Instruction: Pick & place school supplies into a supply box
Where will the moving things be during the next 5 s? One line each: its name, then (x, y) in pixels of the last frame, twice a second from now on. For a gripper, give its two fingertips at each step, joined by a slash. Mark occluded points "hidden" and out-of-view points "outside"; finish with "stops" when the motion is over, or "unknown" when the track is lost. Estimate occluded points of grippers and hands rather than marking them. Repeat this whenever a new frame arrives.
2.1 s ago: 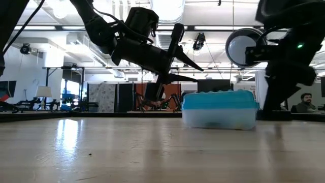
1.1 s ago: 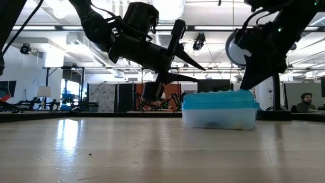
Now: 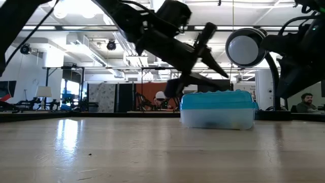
plastic supply box with blue lid: (218, 110) (207, 110) (204, 110) (206, 110) (205, 110) (203, 110) (203, 110) (202, 110) (208, 109) (187, 111) (185, 111)
robot's left gripper: (221, 85)/(226, 78) (216, 103)/(223, 97) (215, 99)/(221, 93) (215, 100)/(222, 94) (214, 102)/(221, 96) (217, 100)/(224, 94) (205, 66)/(211, 61) (171, 97)/(177, 96) (160, 113)/(167, 112) (128, 99)/(134, 98) (147, 23)/(150, 15)
robot's right gripper: (278, 96)/(281, 98) (274, 110)/(278, 113) (252, 106)/(256, 109) (247, 115)/(250, 117) (240, 107)/(243, 109) (244, 103)/(247, 105) (255, 92)/(258, 94) (248, 112)/(251, 113) (224, 107)/(226, 108) (228, 100)/(231, 101) (254, 32)/(254, 34)

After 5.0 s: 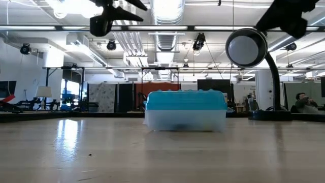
robot's left gripper: (145, 21)/(149, 13) (148, 7)/outside (132, 18)/(132, 9) (115, 26)/(114, 18) (104, 49)/(104, 42) (89, 81)/(90, 76) (85, 66)/(85, 60) (86, 56)/(86, 50) stops
robot's right gripper: (257, 30)/(257, 32) outside (265, 29)/(263, 33) (272, 38)/(270, 42) (271, 46)/(269, 49) (269, 39)/(267, 42) (268, 35)/(266, 39) (262, 39)/(260, 42) stops

